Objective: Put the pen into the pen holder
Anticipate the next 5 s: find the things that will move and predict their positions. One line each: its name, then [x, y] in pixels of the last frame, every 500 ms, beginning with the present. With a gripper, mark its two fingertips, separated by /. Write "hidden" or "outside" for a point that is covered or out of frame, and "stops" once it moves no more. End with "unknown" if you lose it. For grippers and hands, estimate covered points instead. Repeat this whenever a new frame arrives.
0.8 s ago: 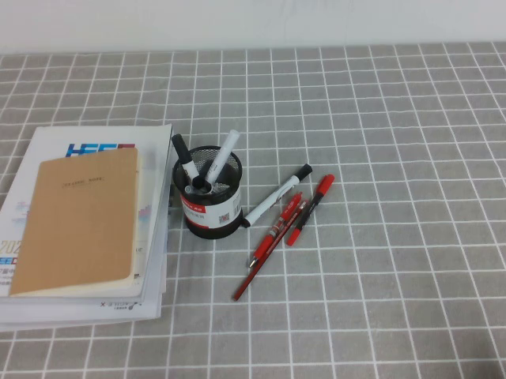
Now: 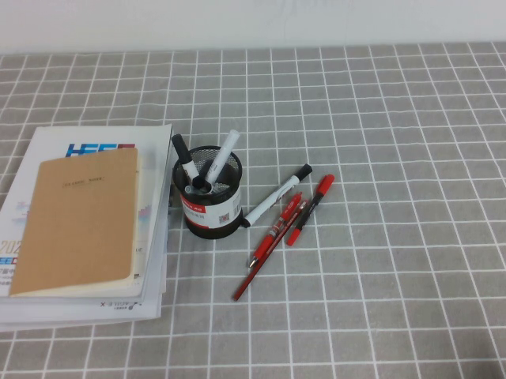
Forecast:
robot's right gripper: outside outside outside outside outside [488, 191]/[488, 191] [364, 175]/[364, 175] [319, 169]/[328, 173] [306, 184]/[323, 190] [317, 196]/[334, 200] [314, 198]/[320, 200]

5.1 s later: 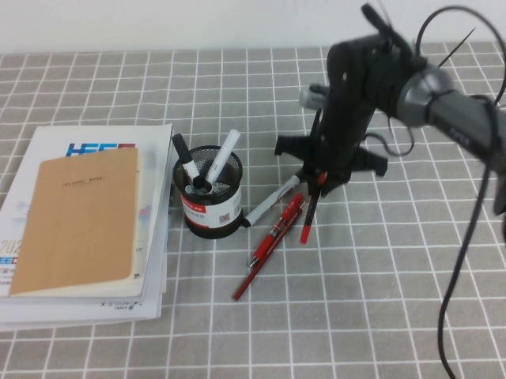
black pen with red caps: [314, 206] [324, 142] [274, 76] [212, 130] [211, 148] [210, 166] [210, 183] stops
robot's right gripper: [314, 190]/[319, 192] [323, 116]/[329, 117] [269, 61]/[274, 59] [206, 117]/[210, 113] [201, 126]/[223, 109] [281, 113]/[281, 113] [393, 171]/[393, 171] outside outside outside outside

